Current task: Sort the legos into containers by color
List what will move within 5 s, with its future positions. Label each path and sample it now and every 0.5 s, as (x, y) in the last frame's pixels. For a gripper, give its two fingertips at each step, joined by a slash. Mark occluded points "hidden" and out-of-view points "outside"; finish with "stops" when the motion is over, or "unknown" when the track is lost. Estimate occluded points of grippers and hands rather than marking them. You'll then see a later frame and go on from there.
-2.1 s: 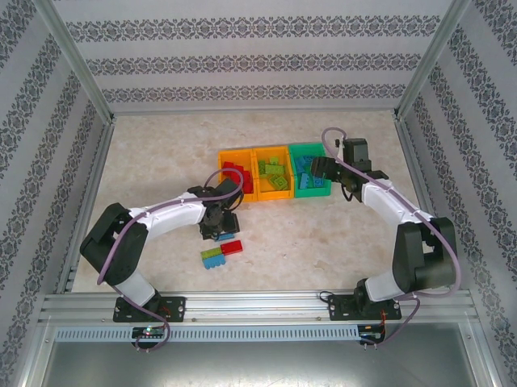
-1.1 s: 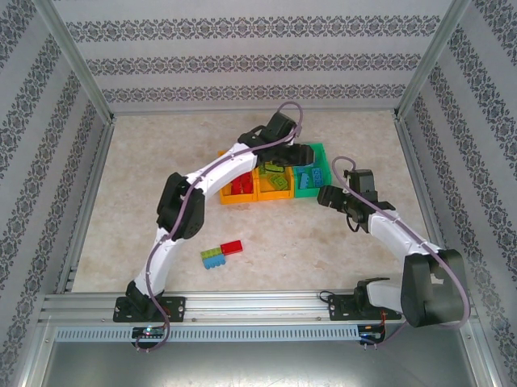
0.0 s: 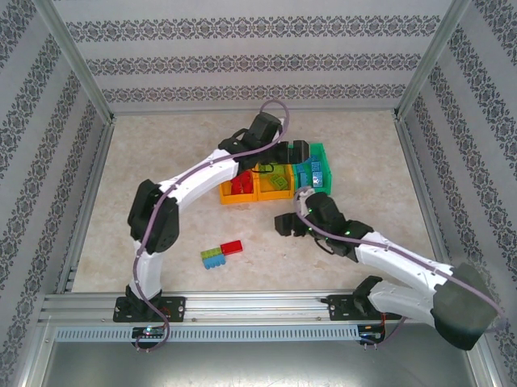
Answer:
red lego brick: (232, 248) (232, 248) (232, 248) (232, 248) (232, 248) (235, 243) (240, 192) (243, 172) (244, 168) stops
robot's left gripper: (279, 154)/(304, 153) (229, 161)/(255, 157) (209, 170)/(235, 164) (197, 180)/(222, 171) (197, 182)/(221, 172) (196, 185)/(220, 175) (189, 187)/(214, 176) (186, 194)/(211, 184) (185, 201)/(210, 191) (178, 204)/(204, 193) (177, 205)/(202, 194)
robot's right gripper: (278, 219)/(298, 215) (238, 245)/(254, 233) (234, 260)/(242, 236) (232, 263)/(234, 239) (230, 257)/(231, 239) (236, 249)/(237, 240) (240, 206)/(244, 200) (239, 172)/(248, 170) (236, 169)/(251, 167) (229, 230)/(238, 213) (223, 271)/(225, 250)

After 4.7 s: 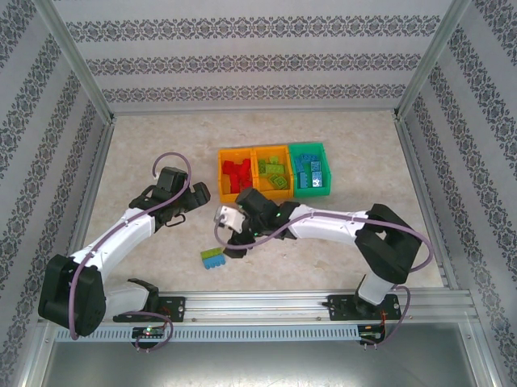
blue lego brick: (214, 261) (214, 261) (214, 261) (220, 258) (230, 248) (262, 211) hidden hidden hidden hidden hidden
lime green lego brick: (211, 253) (211, 253) (211, 253) (216, 249) (221, 243) (222, 241) (222, 241) hidden hidden hidden hidden
robot's left gripper: (177, 205)/(203, 194) (177, 206)/(203, 195) (178, 206)/(204, 195) (178, 207)/(204, 196) (178, 207)/(203, 196) (179, 208)/(204, 196) (194, 228)/(223, 224) (199, 239)/(227, 239) (205, 240)/(234, 238) stops
robot's right gripper: (225, 250)/(231, 230) (221, 272)/(222, 251) (216, 271)/(216, 254) (216, 266)/(216, 256) (230, 250)/(232, 243) (253, 229)/(256, 224) (305, 169)/(310, 168) (306, 160)/(312, 159) (309, 161)/(315, 161) (309, 161)/(315, 161) (304, 162)/(318, 162)

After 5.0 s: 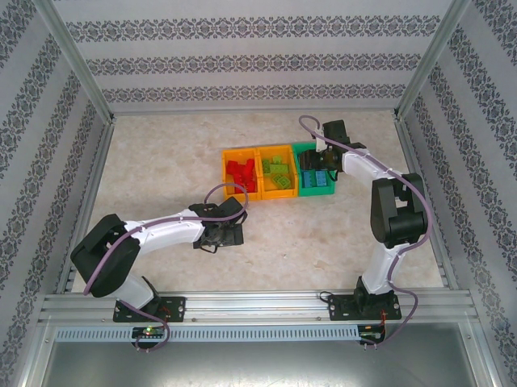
lime green lego brick: hidden hidden (229, 239) (274, 257) (334, 280) (337, 276) (337, 276) (337, 276) (336, 276) (332, 268) hidden
robot's left gripper: (206, 241)/(235, 238) (212, 237)/(241, 235) (216, 238)/(237, 238) (234, 216)/(249, 216) (265, 174)/(280, 176) (255, 184)/(275, 188) (225, 180)/(253, 189) (209, 180)/(238, 188) (205, 181)/(234, 188) (180, 185)/(210, 189) (146, 195)/(177, 195)
robot's right gripper: (304, 163)/(318, 162) (302, 162)/(319, 162) (301, 156)/(324, 158) (326, 162)/(355, 163) (338, 167)/(367, 171) (334, 192)/(360, 202) (329, 242)/(352, 258) (325, 262)/(343, 280) (326, 272)/(342, 285) (327, 268)/(335, 273) (297, 201)/(305, 203)

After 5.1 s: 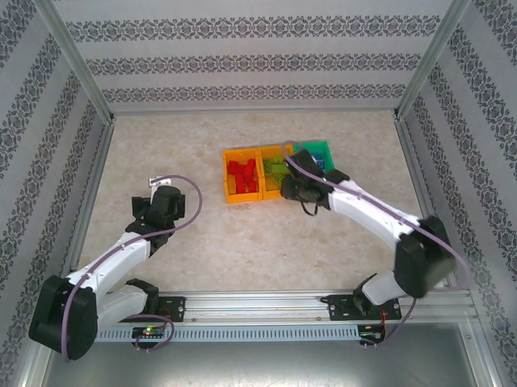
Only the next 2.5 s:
robot's left gripper: (142, 198)/(173, 197) (137, 202)/(167, 200) (138, 195)/(169, 192) (145, 195)/(175, 195) (154, 185)/(182, 186) (152, 181)/(180, 182)
robot's right gripper: (288, 189)/(296, 190) (276, 170)/(286, 170) (265, 161)/(291, 161) (324, 162)/(353, 160) (335, 176)/(363, 175) (334, 176)/(361, 176)

